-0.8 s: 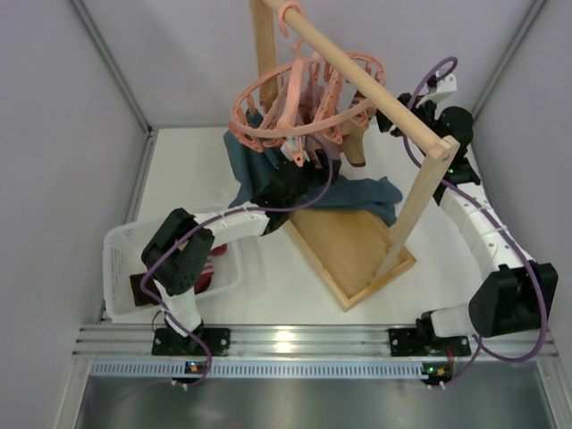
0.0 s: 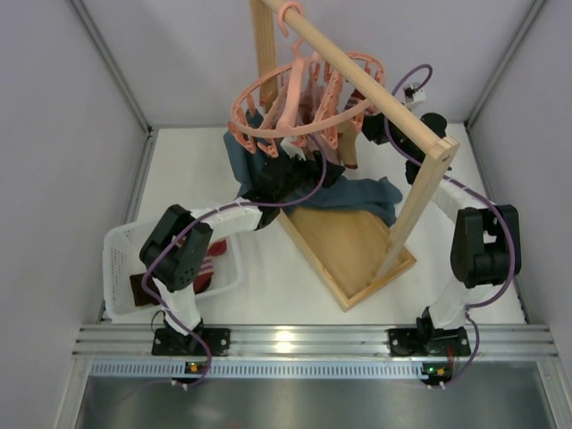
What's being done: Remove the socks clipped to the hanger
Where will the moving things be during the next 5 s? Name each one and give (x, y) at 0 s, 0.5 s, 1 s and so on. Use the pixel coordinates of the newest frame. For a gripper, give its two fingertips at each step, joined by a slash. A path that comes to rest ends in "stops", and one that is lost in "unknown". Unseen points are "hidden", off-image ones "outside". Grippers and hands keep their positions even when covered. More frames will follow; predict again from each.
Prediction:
tan sock with purple stripes and red toe: (349, 133) (348, 134) (348, 135) (347, 140) (347, 143) (348, 144) (345, 143) (347, 145) (349, 147) (351, 149) (352, 151)
robot's left gripper: (323, 165)/(343, 167) (324, 162)/(345, 165) (329, 147)/(354, 150) (346, 156)/(347, 156) (347, 160)/(348, 160) (349, 162)/(350, 162) (350, 163)/(350, 163) (351, 164)/(352, 164) (353, 166)/(353, 166) stops
robot's right gripper: (356, 121)/(360, 120) (352, 122)/(352, 122) (347, 123)/(347, 123) (349, 124)/(355, 122) (387, 102)/(392, 102) (372, 89)/(374, 87) (351, 98)/(355, 94) (356, 91)/(363, 87) (358, 91)/(365, 87) (357, 89)/(363, 86) (357, 87)/(360, 85)

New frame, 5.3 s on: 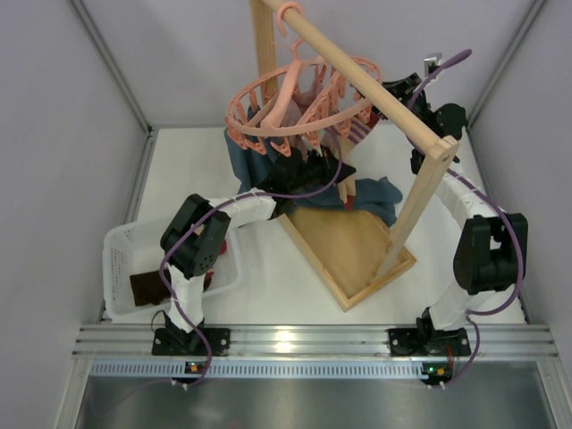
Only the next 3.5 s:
tan sock with purple stripes and red toe: (352, 154) (332, 188) (309, 216) (253, 232) (208, 246) (212, 250) stops
robot's left gripper: (354, 169)/(354, 169) (343, 181)/(344, 181) (328, 211)/(329, 211) (217, 208)/(217, 208) (202, 237)/(203, 237) (193, 245)/(213, 231) (193, 248)/(219, 231) (217, 242)/(242, 229)
robot's right gripper: (357, 86)/(360, 84) (357, 83)/(360, 82) (357, 82)/(360, 81) (356, 84)/(359, 83) (356, 85)/(358, 84) (349, 99)/(356, 96) (353, 118)/(378, 120) (385, 194)/(414, 202)

